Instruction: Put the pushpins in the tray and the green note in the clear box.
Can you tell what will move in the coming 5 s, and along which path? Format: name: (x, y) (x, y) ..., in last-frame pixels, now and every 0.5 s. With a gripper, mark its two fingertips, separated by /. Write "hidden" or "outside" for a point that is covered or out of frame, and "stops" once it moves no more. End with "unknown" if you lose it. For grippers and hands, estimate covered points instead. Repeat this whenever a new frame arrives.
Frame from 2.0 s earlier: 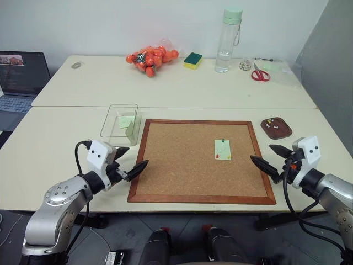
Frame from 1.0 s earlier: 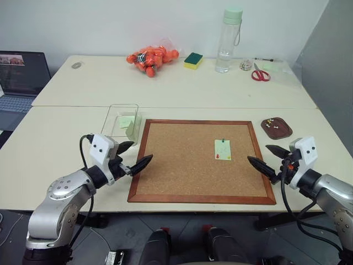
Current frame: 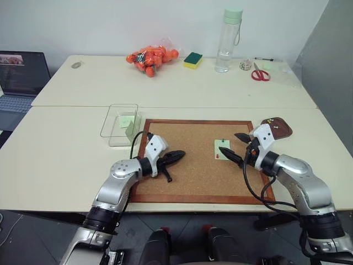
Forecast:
green pushpin: (223, 140) (223, 141) (222, 141) (222, 141) (222, 133) (239, 124) hidden hidden hidden hidden (272, 124)
right gripper: (218, 147)/(234, 134) (214, 144)/(228, 134) (216, 144)/(224, 138) (220, 141)/(222, 139) (220, 133)/(221, 131) (238, 124)/(239, 122) (249, 123)/(251, 122) (261, 123)/(263, 122) (269, 123)/(274, 122) (263, 121)/(286, 118) (234, 152)/(249, 139)

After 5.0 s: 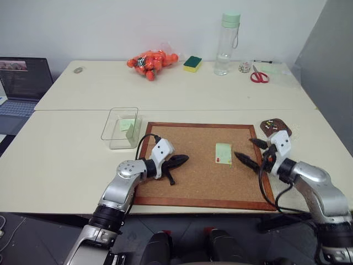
green pushpin: (272, 124) (273, 124) (275, 125) (275, 125) (275, 125) hidden hidden hidden hidden (280, 125) (280, 125)
yellow pushpin: (229, 161) (230, 161) (232, 162) (231, 158) (229, 154) hidden hidden hidden hidden hidden (287, 132)
right gripper: (234, 152)/(249, 139) (227, 163)/(237, 152) (224, 165)/(229, 158) (226, 159)/(228, 155) (227, 153)/(228, 152) (252, 141)/(253, 139) (272, 130)/(274, 128) (280, 130)/(282, 129) (280, 131)/(288, 130) (260, 128)/(285, 123) (221, 163)/(233, 145)

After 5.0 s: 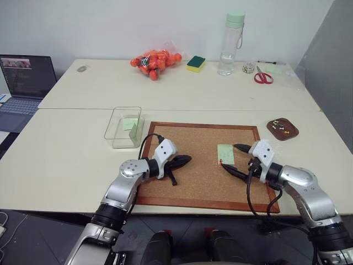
red pushpin: (220, 161) (220, 161) (220, 161) (220, 160) (220, 151) (217, 149) (211, 149) (205, 152) (205, 149) (211, 134) (215, 130)
green paper note: (226, 154) (226, 154) (226, 154) (226, 154) (225, 147) (222, 144) (216, 143) (210, 146) (210, 147) (211, 145) (206, 143)
left gripper: (191, 157)/(192, 158) (191, 157)/(192, 158) (191, 157)/(192, 158) (191, 157)/(192, 158) (190, 153)/(192, 155) (194, 138)/(197, 150) (204, 134)/(206, 151) (210, 141)/(209, 154) (209, 145)/(208, 146) (206, 144)/(206, 146) (206, 141)/(205, 143)
right gripper: (221, 163)/(233, 145) (213, 167)/(222, 152) (217, 161)/(218, 158) (217, 160)/(218, 158) (217, 151)/(218, 149) (214, 148)/(215, 146) (208, 148)/(209, 147) (202, 152)/(203, 150) (202, 149)/(203, 147) (209, 134)/(210, 132) (222, 127)/(224, 126)

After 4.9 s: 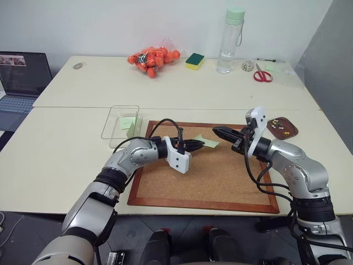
red pushpin: (215, 130) hidden hidden hidden hidden hidden (274, 126) stops
green paper note: (206, 142) (206, 146) (205, 149) stops
left gripper: (205, 143)/(204, 146) (212, 131)/(212, 132) (215, 132)/(216, 133) (216, 133)/(217, 135) (202, 132)/(203, 134) (181, 145)/(182, 146) (186, 146)/(192, 154) (187, 147)/(195, 152) (195, 146)/(202, 150) (196, 147)/(201, 150) (194, 146)/(196, 147)
right gripper: (212, 130)/(213, 128) (262, 118)/(264, 117) (276, 120)/(278, 119) (277, 122)/(282, 121) (268, 119)/(290, 117) (227, 132)/(244, 119) (216, 144)/(231, 129) (213, 145)/(229, 130) stops

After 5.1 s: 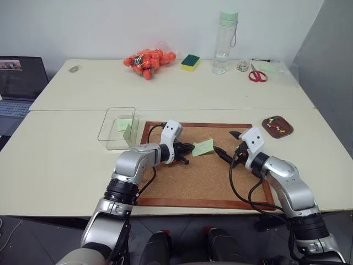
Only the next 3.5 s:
green paper note: (203, 147) (201, 146) (188, 140) (157, 126) (119, 116) (118, 125) (121, 127) (124, 127)
left gripper: (194, 145)/(195, 147) (192, 142)/(194, 144) (178, 134)/(180, 135) (144, 123)/(146, 124) (104, 113)/(106, 115) (104, 114)/(106, 115) (95, 116)/(112, 109) (105, 125)/(153, 124)
right gripper: (213, 146)/(229, 132) (214, 145)/(230, 131) (211, 146)/(227, 131) (192, 147)/(206, 130) (186, 144)/(200, 126) (188, 142)/(202, 124) (190, 142)/(204, 124) (206, 136)/(226, 125)

